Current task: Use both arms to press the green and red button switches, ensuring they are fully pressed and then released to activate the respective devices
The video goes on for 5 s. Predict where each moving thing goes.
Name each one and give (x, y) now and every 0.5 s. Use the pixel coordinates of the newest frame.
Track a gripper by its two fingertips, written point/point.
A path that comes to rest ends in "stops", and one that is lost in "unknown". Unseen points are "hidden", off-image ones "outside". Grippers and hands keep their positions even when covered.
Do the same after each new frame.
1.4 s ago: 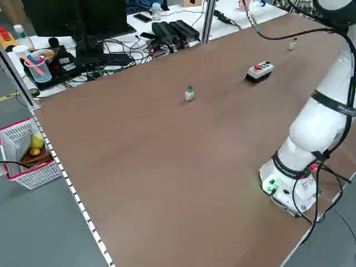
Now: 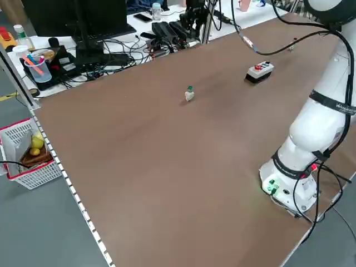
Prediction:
robot gripper: (192, 39)/(197, 38) (193, 59)/(196, 59) (193, 69)/(195, 69) (191, 77)/(193, 77) (190, 85)/(192, 85) (189, 88)/(192, 88) stops

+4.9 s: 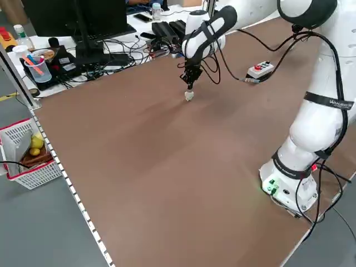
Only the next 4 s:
robot gripper: (189, 90)/(191, 90) (189, 84)/(191, 84) (188, 78)/(191, 78) (188, 72)/(190, 72) (185, 50)/(195, 47) (182, 27)/(199, 21) outside outside outside

